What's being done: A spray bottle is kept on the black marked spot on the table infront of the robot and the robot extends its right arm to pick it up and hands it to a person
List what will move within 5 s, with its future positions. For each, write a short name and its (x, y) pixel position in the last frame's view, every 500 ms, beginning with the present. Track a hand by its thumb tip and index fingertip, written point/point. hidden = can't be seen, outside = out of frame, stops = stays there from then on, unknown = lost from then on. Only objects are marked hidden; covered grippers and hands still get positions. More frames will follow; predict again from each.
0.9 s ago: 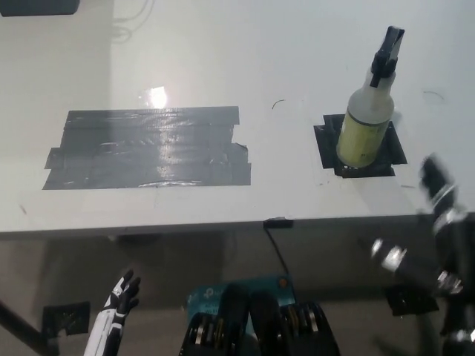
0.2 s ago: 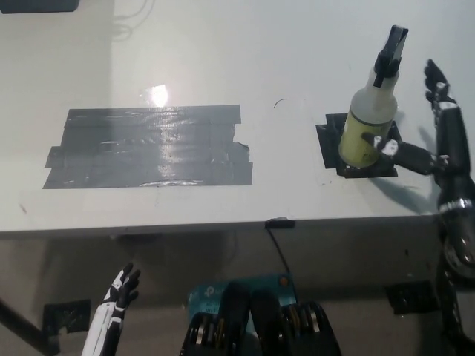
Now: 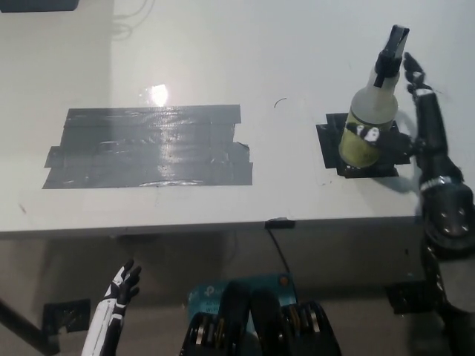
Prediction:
spray bottle with yellow label: (370, 107) (370, 105) (364, 101) (365, 92) (344, 76) (284, 78) (252, 101) (202, 23) hidden hidden hidden
left robot hand: (128, 277)/(132, 260) (128, 274)/(132, 257) (128, 270)/(133, 253) (127, 268)/(132, 250) (127, 265)/(131, 248) (127, 263)/(132, 246) (129, 262)/(134, 245) (130, 262)/(135, 245) (130, 263)/(136, 245) (135, 275)/(139, 251) (141, 288)/(141, 261)
right robot hand: (347, 126)/(406, 53) (341, 119)/(396, 62) (332, 111)/(384, 67) (335, 97)/(384, 64) (316, 74)/(363, 50) (258, 74)/(303, 63) (229, 101)/(270, 97) (229, 79)/(260, 50) (302, 113)/(337, 53) (351, 263)/(388, 183) (334, 313)/(371, 238)
human hand: outside outside outside outside outside (255, 4)/(273, 3) (244, 24)/(264, 42) outside outside outside outside

